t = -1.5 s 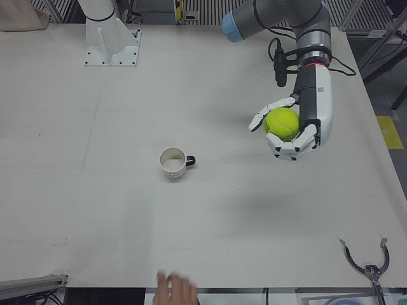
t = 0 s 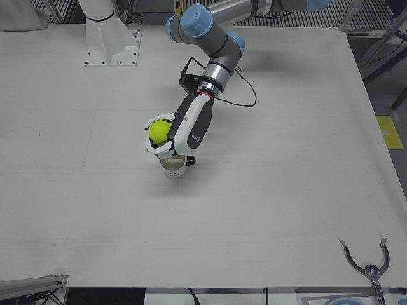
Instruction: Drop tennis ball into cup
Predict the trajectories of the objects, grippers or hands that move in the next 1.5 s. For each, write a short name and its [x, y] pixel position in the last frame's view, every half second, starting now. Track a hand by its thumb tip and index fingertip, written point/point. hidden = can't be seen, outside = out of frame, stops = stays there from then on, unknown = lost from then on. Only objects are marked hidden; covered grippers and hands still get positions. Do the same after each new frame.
yellow-green tennis ball: [161, 132] [158, 132] [162, 142] [173, 163]
white five-fingered robot hand (right): [145, 128]/[148, 139] [142, 127]/[142, 152] [140, 127]/[140, 165] [141, 128]/[142, 173]

